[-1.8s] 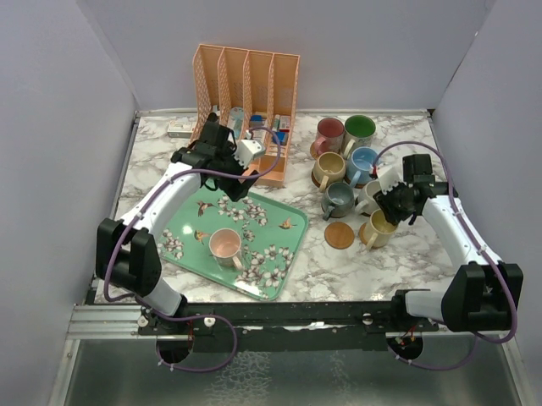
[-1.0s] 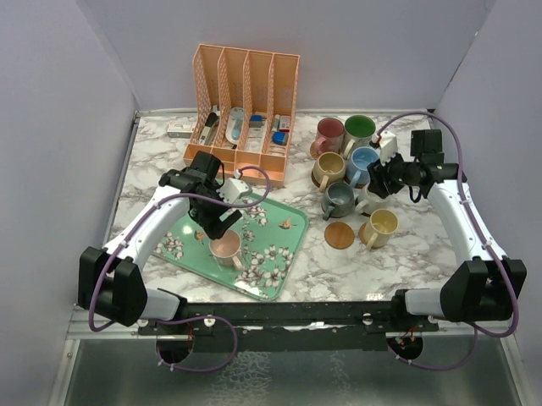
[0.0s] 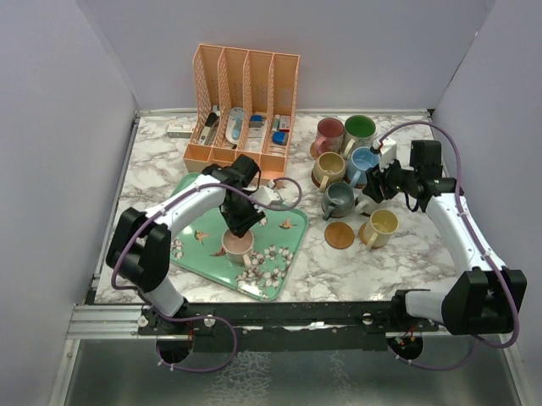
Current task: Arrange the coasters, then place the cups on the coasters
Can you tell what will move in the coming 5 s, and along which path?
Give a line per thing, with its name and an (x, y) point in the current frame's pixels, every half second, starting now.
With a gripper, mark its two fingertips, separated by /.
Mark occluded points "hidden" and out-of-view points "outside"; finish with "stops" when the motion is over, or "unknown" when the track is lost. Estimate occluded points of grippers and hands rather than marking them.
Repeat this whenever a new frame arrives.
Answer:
pink mug: (238, 247) (252, 244) (257, 246) (262, 248) (263, 251) (264, 250) (280, 236) (318, 228) (336, 230) (339, 232) (340, 232)
robot's left gripper: (239, 230)/(242, 237) (249, 214)/(257, 234) (239, 232)/(244, 240) (269, 230)/(273, 240) (255, 231)/(261, 248) (259, 235)/(261, 239) (275, 223)/(275, 224) (316, 212)/(316, 214) (337, 212)/(337, 214) stops
robot's right gripper: (364, 190)/(374, 181) (365, 191)/(376, 182) (365, 191)/(376, 183) (366, 191)/(377, 183) (367, 193)/(378, 185) (367, 193)/(378, 185) (371, 193)/(382, 185) (379, 189)/(391, 182) (392, 187)/(406, 182) stops

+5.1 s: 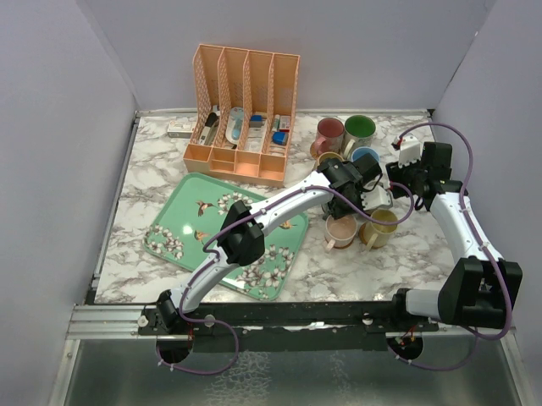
robot's left gripper: (339, 216)/(339, 217) (339, 216)/(340, 217) (340, 215)/(340, 216) (340, 215)/(341, 217) (341, 215)/(341, 217) (341, 213)/(342, 219) (344, 209)/(345, 221) (335, 189)/(336, 205) (256, 144)/(268, 162) (172, 129)/(204, 137) (150, 142)/(184, 144)
robot's right gripper: (391, 187)/(404, 181) (390, 187)/(404, 181) (390, 187)/(403, 181) (390, 187)/(403, 181) (390, 187)/(403, 181) (390, 187)/(403, 181) (389, 187)/(402, 181) (389, 181)/(404, 175) (390, 151)/(413, 141) (378, 147)/(406, 139) (377, 150)/(406, 141)

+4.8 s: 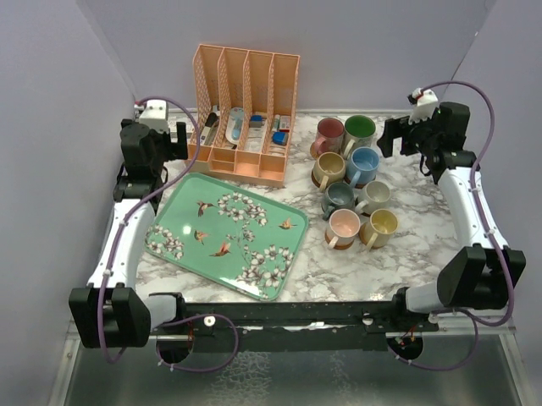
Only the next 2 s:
robot's left gripper: (148, 135)/(182, 137) (156, 129)/(191, 135) stops
robot's right gripper: (378, 142)/(407, 134) (384, 147)/(416, 135) (382, 149)/(414, 137) (383, 152)/(416, 137) (385, 153)/(418, 138)

